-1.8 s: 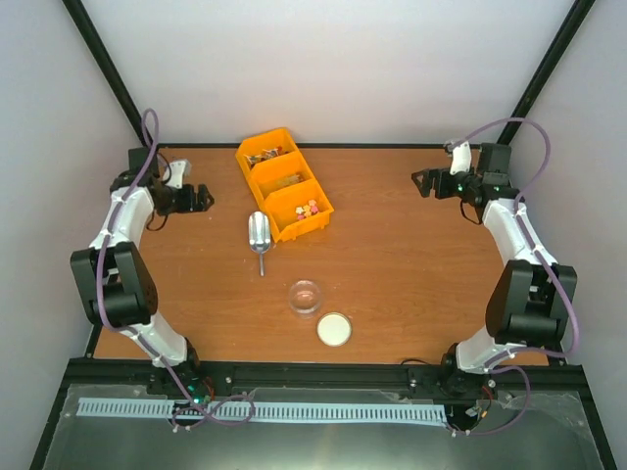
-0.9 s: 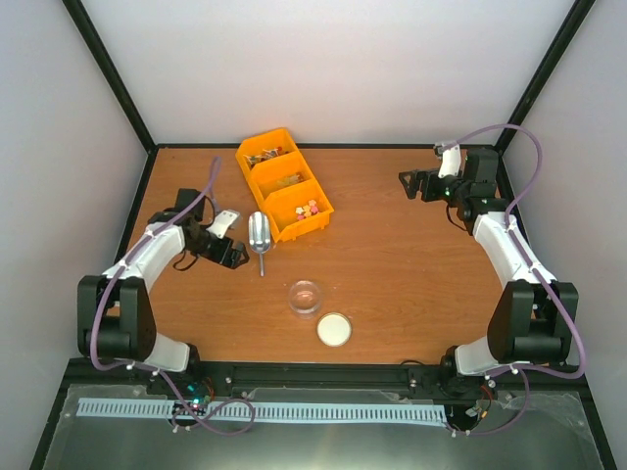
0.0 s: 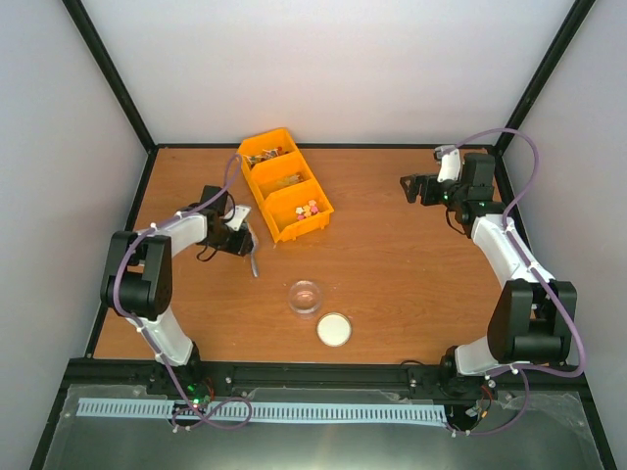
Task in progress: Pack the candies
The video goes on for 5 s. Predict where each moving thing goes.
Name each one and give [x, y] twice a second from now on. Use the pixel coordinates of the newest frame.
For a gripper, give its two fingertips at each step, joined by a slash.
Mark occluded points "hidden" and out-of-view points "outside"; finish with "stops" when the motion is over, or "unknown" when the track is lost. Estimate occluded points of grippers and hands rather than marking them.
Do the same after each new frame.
metal scoop: [251, 243] [255, 242] [257, 236] [271, 243] [285, 251] [293, 250] [300, 245] [307, 242] stops
robot's left gripper: [239, 245]/[252, 248] [247, 242]/[252, 244] [251, 235]/[251, 235] [270, 232]/[271, 233] [284, 244]/[284, 244] [285, 242]/[285, 242] [265, 206]/[283, 239] [269, 203]/[282, 241] [288, 234]/[289, 253] [287, 237]/[287, 248] [288, 227]/[290, 238]
robot's right gripper: [402, 180]/[433, 178] [400, 182]/[431, 179] [390, 185]/[418, 180] [344, 208]/[360, 199] [317, 240]/[326, 234] [313, 243]/[314, 242] [322, 244]/[322, 244] [335, 237]/[335, 237] stops

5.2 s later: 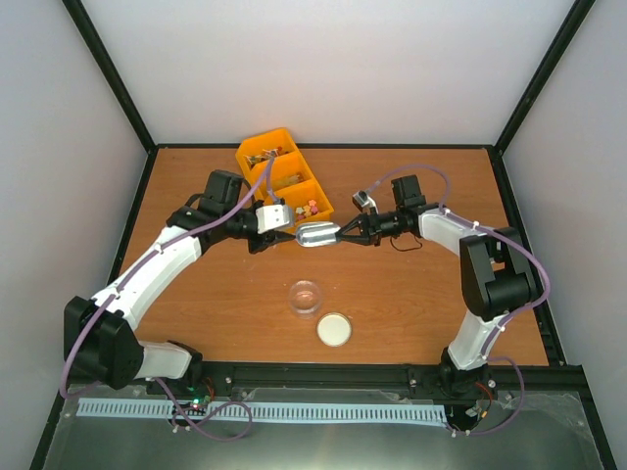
metal scoop: [310, 235] [310, 236] [310, 236] [310, 236] [302, 228] [283, 212] [264, 200] [258, 202] [254, 202] [251, 201] [249, 200]
orange three-compartment bin: [284, 184] [284, 184] [284, 184] [284, 184] [284, 184] [284, 184] [286, 184] [299, 192] [323, 214] [327, 220] [331, 225]
colourful lollipop candies: [265, 155] [265, 155] [265, 155] [265, 155] [265, 155] [265, 155] [266, 155] [276, 164] [296, 187] [299, 193] [303, 199]
robot's left gripper: [292, 225]/[294, 236] [292, 228]/[293, 238] [290, 227]/[291, 238] [290, 230]/[291, 238] [288, 231]/[288, 235] [258, 212]/[259, 214] [246, 206]/[249, 209] [244, 209]/[246, 211] [238, 204]/[240, 206] stops
robot's right gripper: [336, 236]/[336, 236] [337, 237]/[337, 237] [337, 237]/[337, 237] [337, 237]/[337, 237] [335, 225]/[338, 234] [329, 176]/[347, 173] [314, 203]/[330, 194] [341, 206]/[344, 204] [376, 234]/[379, 232] [371, 235]/[393, 220] [338, 207]/[356, 194]

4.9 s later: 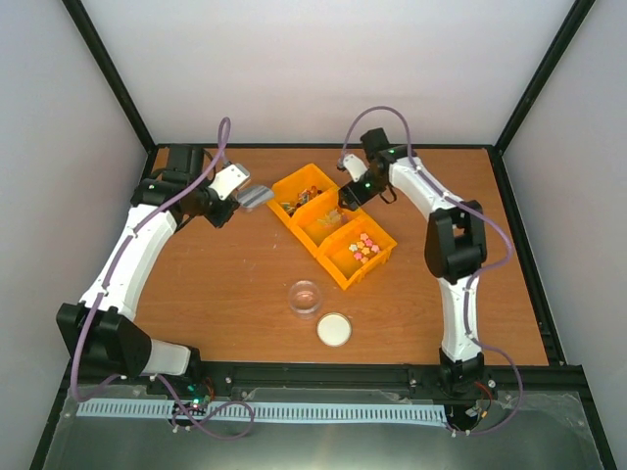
metal scoop: [249, 200] [250, 203] [254, 205] [258, 204] [266, 203] [281, 203] [295, 208] [306, 214] [315, 215] [324, 219] [325, 221]
orange three-compartment bin: [331, 225] [332, 225] [352, 231] [367, 234] [367, 240] [363, 249] [361, 251] stops
colourful lollipop candies: [303, 199] [303, 199] [321, 201] [341, 200] [344, 205] [343, 210] [342, 211] [341, 211] [339, 212] stops
robot's left gripper: [235, 203]/[237, 205] [236, 206]/[238, 208] [239, 208]/[242, 210] [244, 209]/[246, 211] [254, 203]/[256, 206] [269, 203]/[271, 206] [286, 206]/[287, 209] [300, 210]/[301, 212] [307, 213]/[308, 216] [314, 229]/[316, 231] [316, 229]/[318, 231]
robot's right gripper: [340, 206]/[358, 193] [345, 205]/[348, 203] [369, 212]/[370, 212] [381, 223]/[383, 223] [382, 230]/[384, 230] [378, 231]/[380, 230] [376, 230]/[378, 229] [373, 230]/[376, 229] stops

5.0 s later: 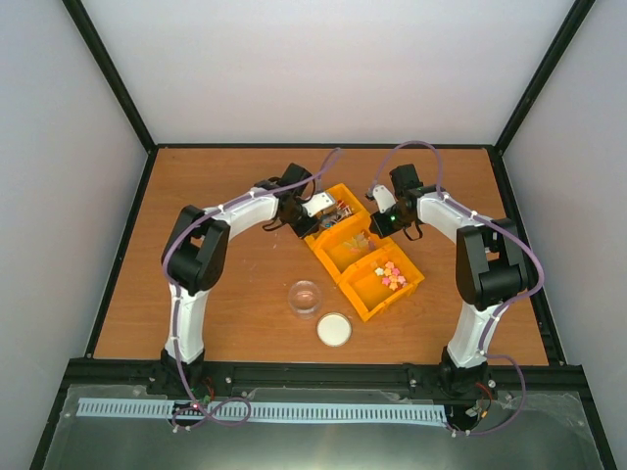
metal scoop: [325, 221] [323, 218] [321, 214] [313, 205] [302, 218] [282, 262] [271, 286] [267, 292] [267, 288] [268, 285] [269, 276]
colourful lollipop candies: [336, 213] [334, 211] [332, 209] [322, 202] [308, 215] [287, 260] [276, 286] [273, 294] [276, 290] [286, 292] [306, 299]
robot's left gripper: [316, 228]/[318, 230] [313, 227]/[315, 228] [308, 222]/[310, 224] [301, 217]/[302, 219] [281, 213]/[283, 216] [258, 262]/[259, 265] [248, 292]/[248, 295] [245, 291]/[245, 295] [247, 284]/[247, 287] [247, 284]/[247, 287] [246, 276]/[246, 279]
robot's right gripper: [371, 231]/[373, 230] [369, 230]/[371, 229] [368, 230]/[370, 229] [364, 231]/[366, 230] [364, 231]/[366, 230] [363, 232]/[366, 230] [363, 239]/[368, 236] [359, 241]/[371, 234] [357, 239]/[377, 228] stops

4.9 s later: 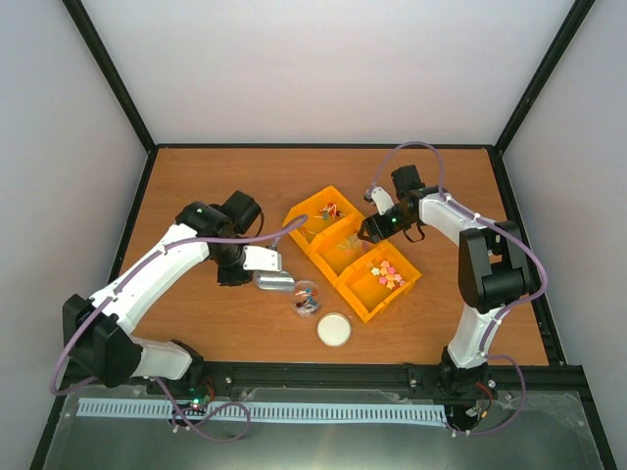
metal scoop: [267, 279] [273, 266] [288, 226] [291, 224] [298, 226] [307, 225] [319, 220] [319, 222] [320, 223] [319, 221] [310, 226]
robot's left gripper: [247, 276]/[247, 279] [252, 265]/[253, 269] [272, 225]/[273, 228] [273, 223]/[274, 226] [285, 226]/[286, 229] [294, 226]/[295, 228] [304, 232]/[305, 234] [306, 236]/[308, 238] [305, 234]/[306, 236] [303, 232]/[305, 234] [290, 236]/[291, 238]

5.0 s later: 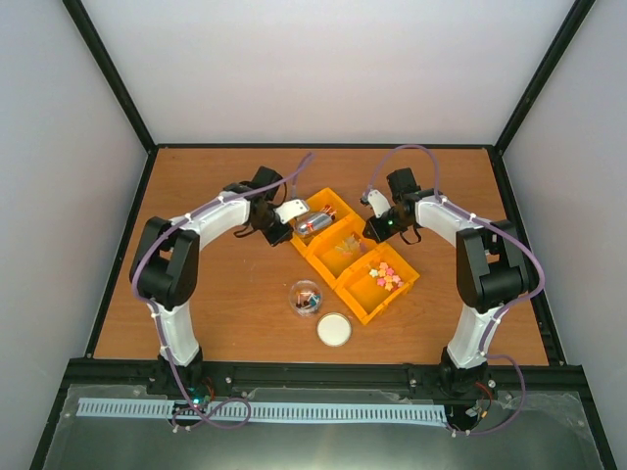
metal scoop: [309, 226] [305, 219] [295, 224] [289, 239] [283, 255] [275, 266] [267, 273] [268, 273] [287, 245] [300, 244] [312, 244]
robot's left gripper: [289, 236]/[291, 238] [283, 229]/[284, 231] [271, 230]/[273, 232] [276, 232]/[278, 234] [260, 258]/[261, 261] [246, 270]/[246, 274] [242, 265]/[242, 269] [245, 264]/[244, 267] [264, 245]/[264, 248] [283, 234]/[284, 237] [292, 244]/[292, 247]
robot's right gripper: [365, 235]/[367, 234] [365, 235]/[367, 234] [366, 234]/[368, 233] [366, 234]/[369, 233] [366, 234]/[368, 233] [366, 234]/[368, 233] [366, 234]/[368, 233] [366, 234]/[369, 233] [362, 235]/[375, 228] [358, 215]/[368, 202] [326, 231]/[329, 215]

